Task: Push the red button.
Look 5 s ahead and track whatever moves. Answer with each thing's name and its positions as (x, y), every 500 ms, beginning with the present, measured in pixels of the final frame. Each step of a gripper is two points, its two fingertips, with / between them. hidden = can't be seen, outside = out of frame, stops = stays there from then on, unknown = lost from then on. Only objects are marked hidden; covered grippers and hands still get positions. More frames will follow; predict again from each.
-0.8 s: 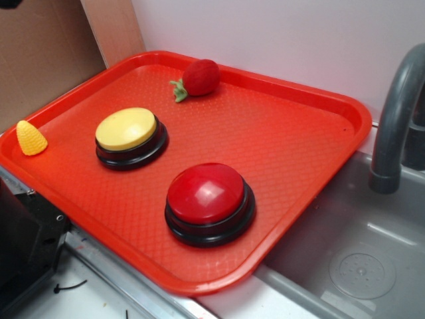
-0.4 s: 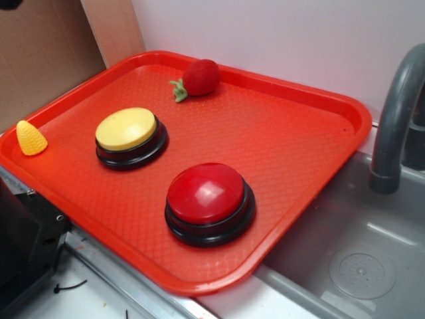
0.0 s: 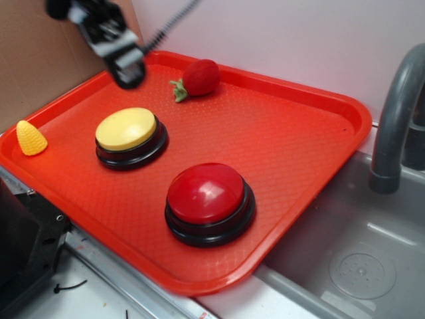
robot's right gripper: (120, 60)/(141, 86) (201, 122)/(212, 164) (214, 161)/(219, 204) (219, 166)/(223, 210) (214, 145)/(220, 190) (222, 176)/(228, 220) (222, 180)/(228, 225) (198, 143)/(206, 187) (169, 108)/(183, 148) (140, 91)/(158, 125) (125, 72)/(145, 104)

